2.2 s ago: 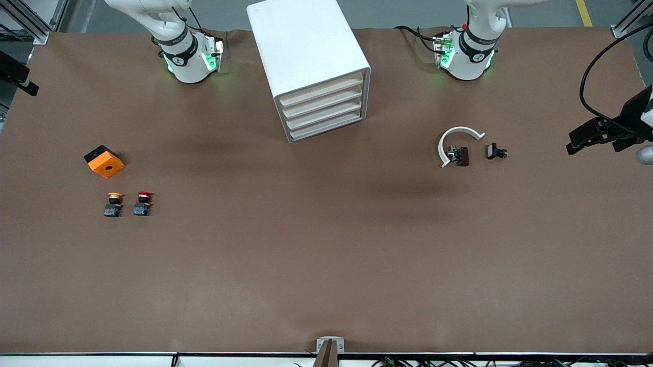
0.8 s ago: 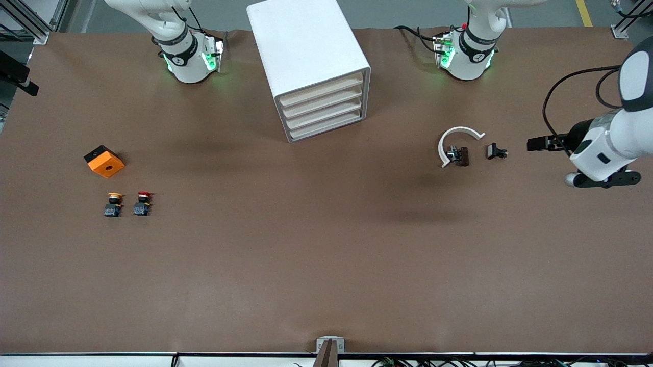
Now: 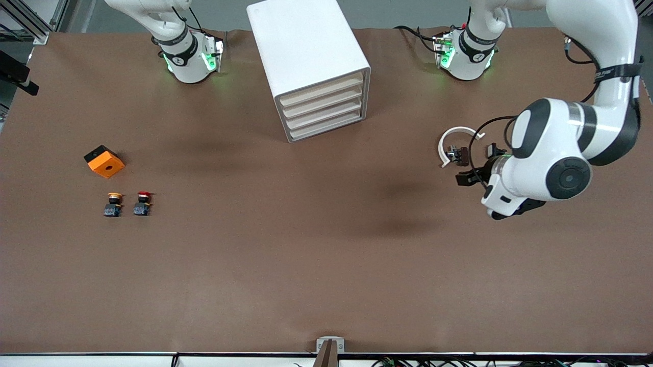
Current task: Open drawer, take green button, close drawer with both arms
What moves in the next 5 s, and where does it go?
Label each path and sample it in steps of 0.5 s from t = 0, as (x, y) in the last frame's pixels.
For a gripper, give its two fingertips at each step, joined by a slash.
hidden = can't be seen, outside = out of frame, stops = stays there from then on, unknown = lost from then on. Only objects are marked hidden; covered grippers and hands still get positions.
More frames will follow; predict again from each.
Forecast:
robot's left gripper: (462, 175)/(492, 165) (423, 193)/(445, 171) (389, 192)/(400, 164) (373, 178)/(378, 152) (361, 152)/(364, 131) (360, 132)/(360, 121) (358, 114)/(358, 105) (357, 105)/(357, 96) (357, 102)/(357, 95) (357, 102)/(357, 96) (358, 117)/(358, 104)
robot's right gripper: outside/(36, 92) outside/(36, 92) outside/(36, 92) outside/(37, 91) outside/(36, 92) outside/(36, 92) outside/(36, 91) outside/(32, 91) (5, 113)/(48, 114) (26, 136)/(65, 138) (29, 140)/(68, 143)

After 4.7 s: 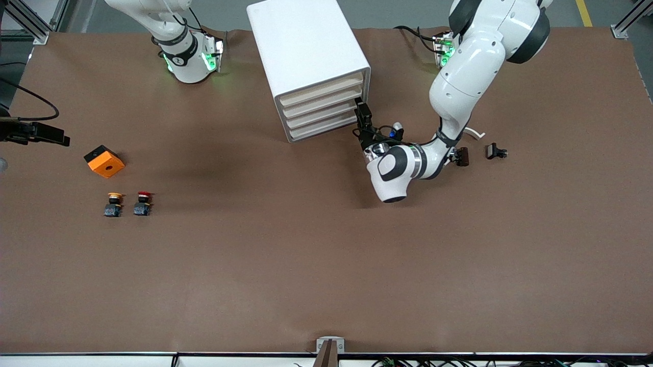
white drawer: (314, 84) (314, 84) (314, 84) (314, 84) (315, 87) (319, 98) (323, 109) (327, 120) (328, 125) stops
green push button: hidden hidden hidden hidden hidden hidden (342, 118) (346, 127) (348, 132) stops
robot's left gripper: (357, 108)/(357, 99) (357, 117)/(358, 104) (353, 111)/(354, 100) (350, 107)/(350, 99) (350, 105)/(350, 101) (352, 109)/(352, 107) (357, 126)/(357, 123) (363, 142)/(363, 139) (365, 151)/(365, 142) (364, 169)/(367, 148) (370, 191)/(378, 166)
robot's right gripper: (28, 141)/(67, 142) (46, 139)/(83, 147) (65, 138)/(100, 149) (68, 138)/(103, 149) (71, 138)/(105, 149) (66, 138)/(99, 149) (69, 138)/(102, 149) (112, 135)/(143, 152) (202, 130)/(227, 154) (281, 128)/(299, 153) (318, 116)/(335, 139)

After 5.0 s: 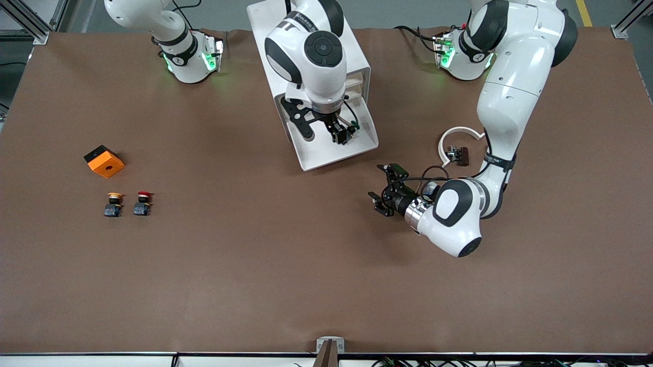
green push button: (348, 133) (348, 133) (348, 133) (348, 133) (348, 133) (348, 133) (346, 139) (313, 161) (247, 177) (209, 192) (194, 187)
robot's left gripper: (370, 192)/(378, 167) (371, 221)/(383, 195) (374, 224)/(393, 206) (379, 222)/(402, 209) (378, 219)/(403, 209) (383, 221)/(408, 210) (383, 220)/(408, 210) (380, 218)/(405, 208) (363, 206)/(389, 197) (351, 194)/(377, 186) (342, 183)/(368, 175)
robot's right gripper: (318, 116)/(335, 139) (329, 121)/(346, 143) (333, 128)/(350, 148) (337, 124)/(354, 143) (335, 126)/(352, 144) (339, 132)/(348, 142) (339, 138)/(347, 147) (299, 155)/(309, 164) (236, 180)/(249, 187) (201, 200)/(213, 202) (188, 191)/(200, 193)

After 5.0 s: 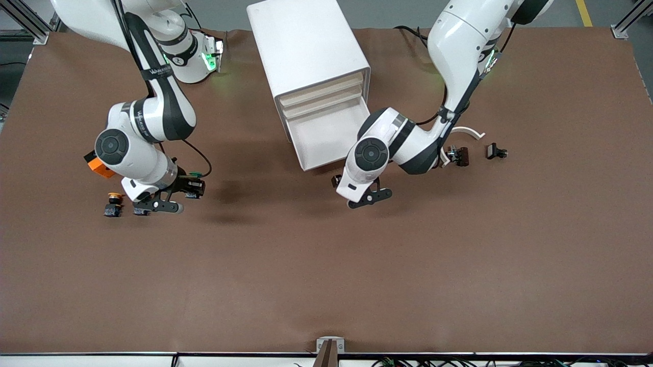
white drawer: (329, 125) (329, 125) (328, 124) (324, 112) (319, 98) (316, 88) stops
green push button: (194, 187) (174, 187) (154, 196) (176, 199) stops
robot's left gripper: (341, 182)/(367, 174) (334, 171)/(359, 164) (329, 165)/(354, 158) (322, 151)/(348, 143) (318, 138)/(342, 131) (315, 129)/(339, 119) (317, 132)/(340, 121) (315, 123)/(338, 113) (318, 127)/(342, 117) (350, 180)/(375, 168) (411, 184)/(442, 175)
robot's right gripper: (188, 191)/(200, 193) (168, 192)/(180, 192) (148, 204)/(159, 205) (170, 205)/(181, 206) (170, 206)/(181, 207) (168, 206)/(179, 207) (162, 206)/(181, 208) (127, 198)/(155, 201) (63, 158)/(96, 164) (24, 137)/(62, 143) (8, 110)/(51, 115)

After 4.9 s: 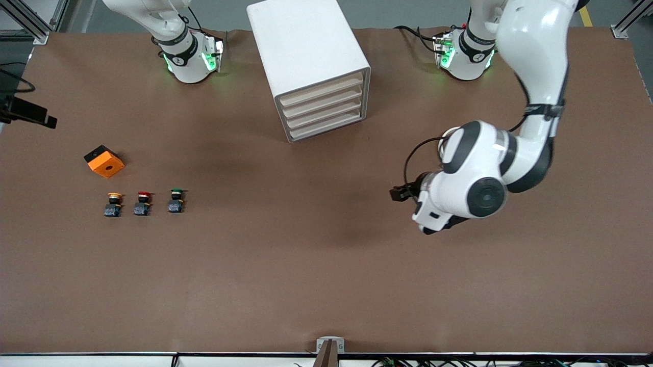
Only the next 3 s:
robot's left gripper: (398, 189)/(426, 178) (449, 174)/(483, 166) (512, 138)/(549, 134) (524, 114)/(561, 112) (546, 131)/(584, 128) (556, 152)/(596, 148) (560, 150)/(600, 146)
robot's right gripper: (12, 118)/(54, 123) (16, 110)/(58, 114) (12, 108)/(55, 111) (13, 94)/(56, 97) (21, 90)/(62, 92) (26, 87)/(68, 88) (12, 89)/(54, 92)

